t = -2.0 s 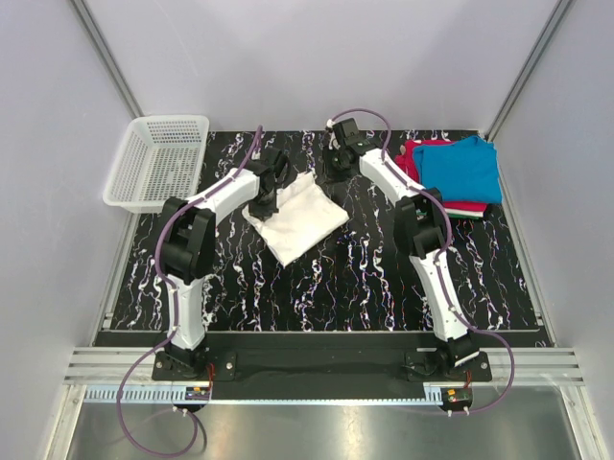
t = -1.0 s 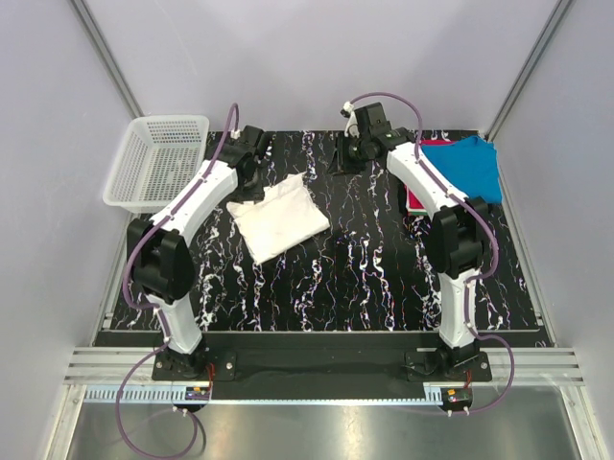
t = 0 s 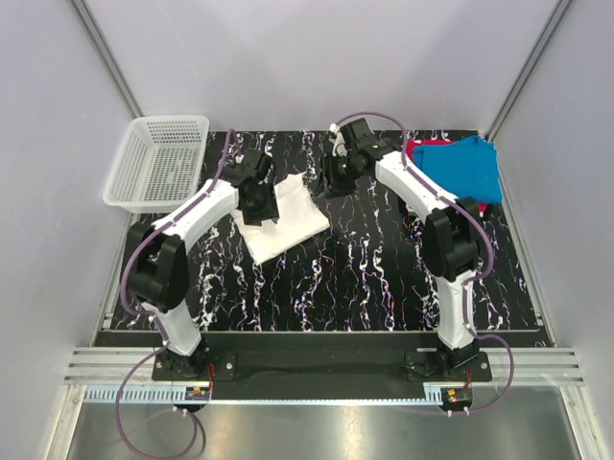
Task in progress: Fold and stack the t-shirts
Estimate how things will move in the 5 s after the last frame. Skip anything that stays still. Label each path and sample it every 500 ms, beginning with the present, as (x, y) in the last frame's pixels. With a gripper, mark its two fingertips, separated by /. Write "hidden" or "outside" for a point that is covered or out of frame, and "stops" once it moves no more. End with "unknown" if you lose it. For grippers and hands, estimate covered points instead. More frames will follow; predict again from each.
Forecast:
folded white t-shirt: (279, 218) (279, 218) (279, 218) (287, 224) (295, 230) (301, 238) stops
robot's left gripper: (262, 224)/(275, 221) (250, 230)/(266, 224) (259, 232)/(272, 228) (270, 234)/(278, 232) (283, 240)/(284, 240) (292, 250)/(292, 250) (289, 259)/(293, 260) (265, 222)/(276, 220) (260, 249)/(275, 243) (255, 264)/(270, 256) (254, 269)/(269, 261)
robot's right gripper: (315, 196)/(326, 196) (323, 195)/(336, 196) (304, 202)/(314, 203) (312, 228)/(314, 228) (322, 238)/(322, 238) (331, 263)/(331, 263) (328, 261)/(330, 261) (340, 204)/(356, 208) (338, 230)/(356, 236) (341, 238)/(358, 245) (334, 237)/(350, 245)

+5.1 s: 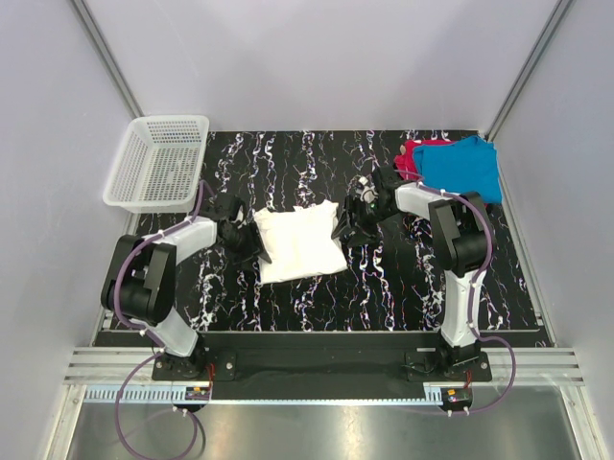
folded white t-shirt: (300, 242) (300, 242) (300, 242) (300, 242) (300, 242) (300, 242) (305, 239) (316, 227) (333, 211) (345, 202) (364, 189)
robot's left gripper: (254, 269)/(270, 261) (254, 261)/(270, 252) (259, 258)/(273, 250) (269, 254)/(282, 246) (274, 254)/(285, 246) (276, 253)/(286, 247) (276, 253)/(288, 246) (282, 256)/(296, 251) (283, 260)/(298, 256) (279, 262)/(294, 258) (277, 264)/(292, 260)
robot's right gripper: (333, 238)/(348, 246) (326, 242)/(341, 248) (321, 243)/(335, 250) (317, 245)/(329, 251) (310, 246)/(322, 253) (316, 253)/(316, 254) (323, 248)/(323, 248) (337, 232)/(337, 232) (349, 208)/(349, 208) (358, 196)/(359, 196) (369, 177)/(369, 177)

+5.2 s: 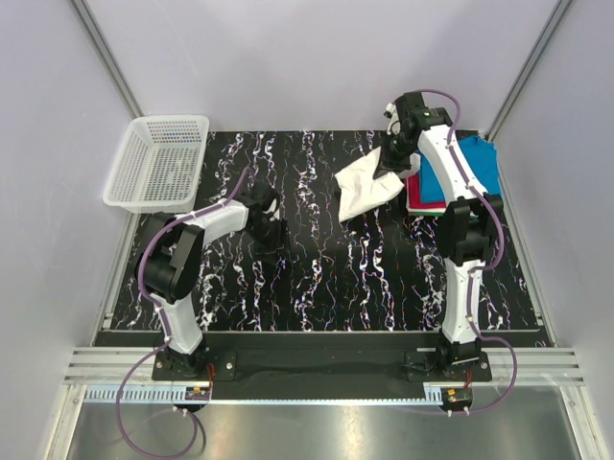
folded white t-shirt: (372, 183) (393, 169) (409, 152) (425, 135) (419, 121) (432, 138) (442, 159) (446, 165) (454, 158) (454, 161) (455, 164)
robot's left gripper: (277, 264)/(292, 261) (279, 265)/(294, 262) (283, 266)/(297, 264) (284, 268)/(299, 266) (285, 268)/(300, 266) (287, 268)/(302, 266) (292, 267)/(307, 266) stops
robot's right gripper: (378, 176)/(378, 176) (398, 164)/(399, 164) (414, 144)/(415, 144) (433, 124)/(433, 124) (423, 113)/(423, 114) (437, 128)/(437, 128) (460, 157)/(460, 158) (466, 178)/(466, 178) (483, 146)/(484, 147) (470, 176)/(476, 182) (485, 165)/(496, 175)

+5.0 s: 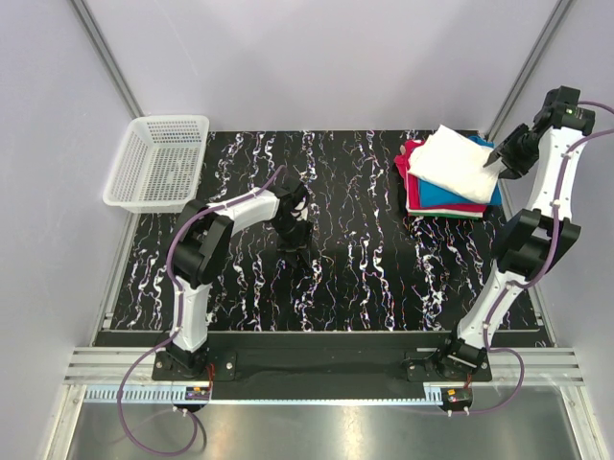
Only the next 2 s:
robot's right gripper: (487, 164)/(498, 174) (507, 157)/(517, 165) (488, 154)/(495, 160) (474, 175)/(480, 180) (472, 137)/(481, 147)

